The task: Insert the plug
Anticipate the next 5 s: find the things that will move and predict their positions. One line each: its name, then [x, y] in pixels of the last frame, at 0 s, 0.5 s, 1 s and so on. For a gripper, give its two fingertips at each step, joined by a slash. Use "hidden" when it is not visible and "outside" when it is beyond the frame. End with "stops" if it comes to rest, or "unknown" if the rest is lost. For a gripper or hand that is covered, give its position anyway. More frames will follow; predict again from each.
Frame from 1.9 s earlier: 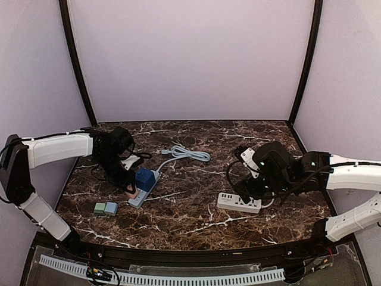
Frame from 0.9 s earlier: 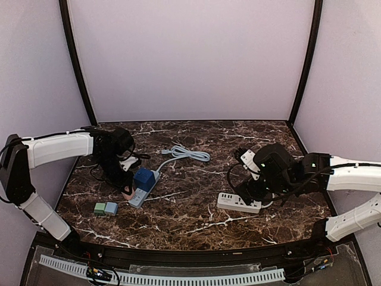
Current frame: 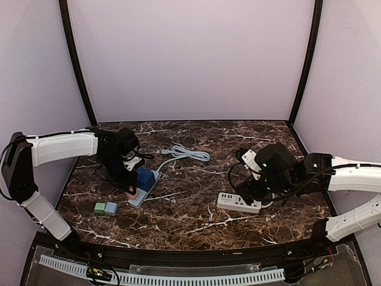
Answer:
robot's left gripper: [129, 191]/[134, 193] [130, 192]/[135, 194] [130, 193]/[136, 195] [130, 193]/[135, 196] [130, 193]/[135, 196] [124, 188]/[143, 196] [107, 167]/[130, 171] [78, 182]/[104, 178] [80, 214]/[104, 211] [85, 212]/[105, 211] [86, 213]/[102, 211]

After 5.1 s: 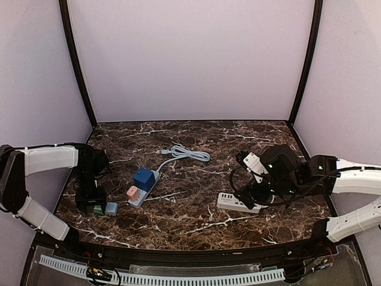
green plug: [100, 209] [100, 209] [104, 208] [105, 206] [105, 206] [105, 207] [105, 205] [106, 175] [122, 157] [159, 155] [196, 154]
light blue plug: [111, 209] [115, 208] [118, 207] [122, 205] stops
robot's left gripper: [87, 213]/[103, 212] [93, 214]/[108, 212] [100, 212]/[112, 209] [99, 208]/[117, 202] [99, 208]/[114, 205] [100, 209]/[112, 206] [102, 206]/[111, 204] [100, 180]/[109, 178] [115, 161]/[124, 162] [153, 151]/[162, 156] [189, 156]/[197, 163]
robot's right gripper: [235, 194]/[253, 175] [233, 194]/[251, 175] [233, 195]/[251, 176] [232, 195]/[250, 176] [230, 195]/[249, 176] [231, 194]/[249, 175] [230, 193]/[249, 174] [226, 184]/[246, 167] [224, 167]/[244, 153] [226, 150]/[243, 149] [224, 146]/[238, 153]

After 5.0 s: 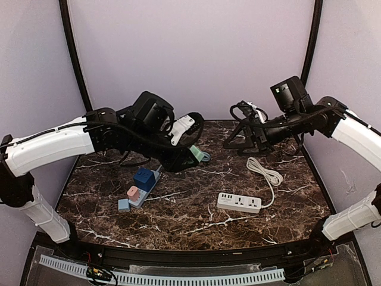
green plug: [196, 154] [218, 160] [226, 161] [228, 161] [230, 161] [230, 161] [238, 152] [243, 148] [248, 145] [241, 158] [242, 187]
robot's left gripper: [189, 156]/[197, 163] [212, 163]/[218, 172] [219, 161]/[225, 170] [222, 161]/[229, 171] [223, 162]/[229, 171] [219, 156]/[235, 179] [212, 170]/[227, 192] [193, 173]/[211, 193] [165, 161]/[187, 181] [132, 160]/[152, 176] [138, 170]/[156, 187]
robot's right gripper: [224, 146]/[238, 153] [221, 149]/[235, 159] [223, 155]/[234, 164] [224, 157]/[233, 164] [226, 160]/[231, 163] [228, 161]/[232, 164] [236, 147]/[240, 150] [242, 144]/[246, 146] [252, 142]/[255, 141] [240, 161]/[243, 157] [242, 191]/[244, 186]

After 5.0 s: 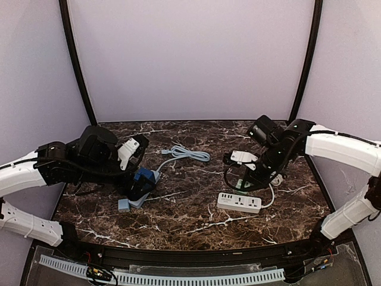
green plug: [242, 187] [242, 194] [241, 196] [241, 197] [241, 198] [241, 199] [240, 199] [238, 199] stops
robot's left gripper: [137, 169]/[155, 186] [144, 173]/[162, 189] [145, 174]/[162, 189] [145, 174]/[162, 189] [145, 174]/[162, 189] [146, 175]/[162, 190] [146, 175]/[162, 189] [147, 175]/[163, 189] [145, 172]/[164, 185] [142, 168]/[162, 178] [131, 167]/[154, 175]
robot's right gripper: [242, 189]/[244, 184] [243, 196]/[244, 191] [242, 198]/[243, 192] [242, 200]/[243, 195] [242, 201]/[242, 195] [241, 202]/[242, 196] [241, 202]/[241, 197] [237, 201]/[238, 196] [237, 202]/[238, 198] [239, 213]/[243, 194] [240, 200]/[247, 178]

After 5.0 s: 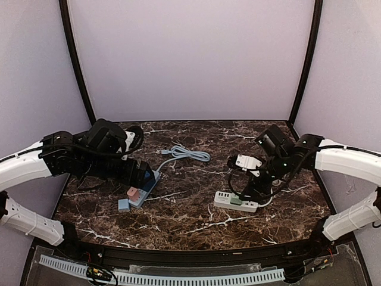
robot's left gripper: [130, 168]/[153, 175] [115, 184]/[140, 186] [108, 209]/[130, 210] [110, 214]/[128, 211] [114, 212]/[129, 210] [118, 207]/[134, 206] [119, 203]/[133, 202] [118, 206]/[131, 204] [124, 213]/[136, 213] [115, 217]/[136, 217] [110, 210]/[132, 205]
robot's right gripper: [240, 199]/[247, 176] [239, 175]/[253, 155] [236, 164]/[253, 148] [237, 159]/[255, 146] [236, 150]/[256, 143] [236, 148]/[257, 141] [229, 141]/[250, 134] [233, 139]/[254, 133] [243, 143]/[263, 137] [242, 148]/[262, 141] [239, 150]/[259, 142]

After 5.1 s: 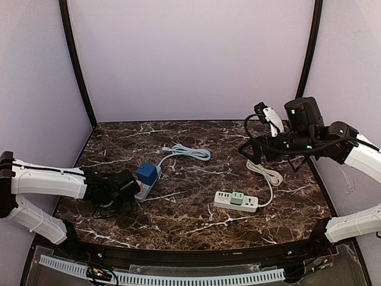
robot's left gripper: [111, 210]/[132, 205] [120, 207]/[137, 202] [121, 207]/[133, 205] [114, 212]/[124, 211] [115, 207]/[121, 207] [124, 194]/[127, 194] [131, 179]/[138, 182] [108, 194]/[124, 198] [111, 202]/[127, 206] [117, 207]/[131, 212] [118, 207]/[127, 210]
robot's right gripper: [239, 150]/[259, 142] [241, 149]/[261, 140] [239, 153]/[258, 141] [237, 155]/[255, 142] [233, 139]/[254, 132] [235, 132]/[256, 127] [229, 130]/[249, 131] [230, 141]/[250, 142] [234, 142]/[254, 141] [242, 141]/[261, 140] [243, 143]/[262, 141]

